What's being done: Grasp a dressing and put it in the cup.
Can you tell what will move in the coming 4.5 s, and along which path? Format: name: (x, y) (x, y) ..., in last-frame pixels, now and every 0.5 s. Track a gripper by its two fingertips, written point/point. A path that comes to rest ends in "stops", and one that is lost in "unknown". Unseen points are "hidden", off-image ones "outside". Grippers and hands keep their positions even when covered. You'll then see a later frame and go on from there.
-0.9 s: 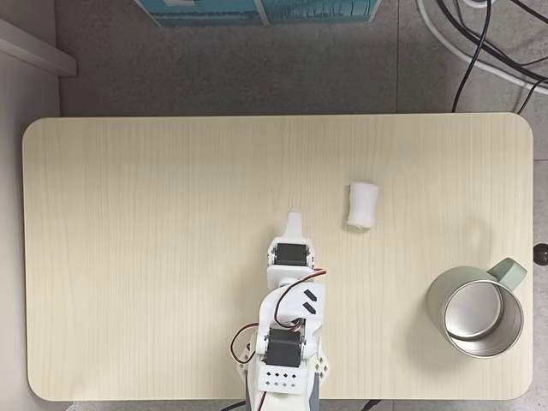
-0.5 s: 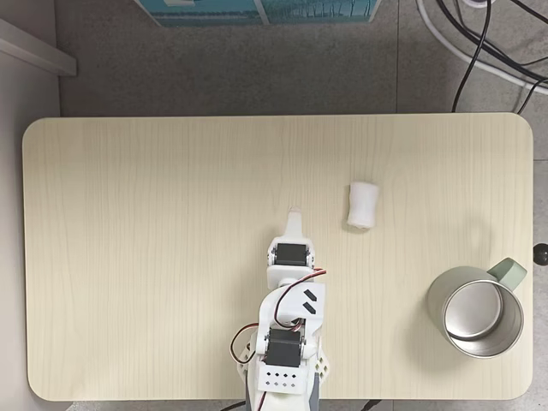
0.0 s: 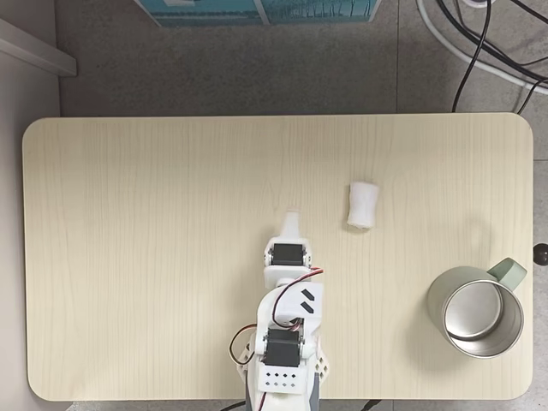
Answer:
white gauze roll: (363, 205) (363, 205) hidden hidden hidden hidden (396, 240) hidden hidden hidden
white robot gripper: (293, 212)/(294, 208) (295, 217)/(300, 219) (315, 200)/(346, 212) (332, 192)/(374, 209) (344, 200)/(377, 213) (361, 215)/(390, 226) (378, 231)/(402, 240) (413, 251)/(427, 269) (453, 273)/(456, 301) (476, 286)/(474, 320)

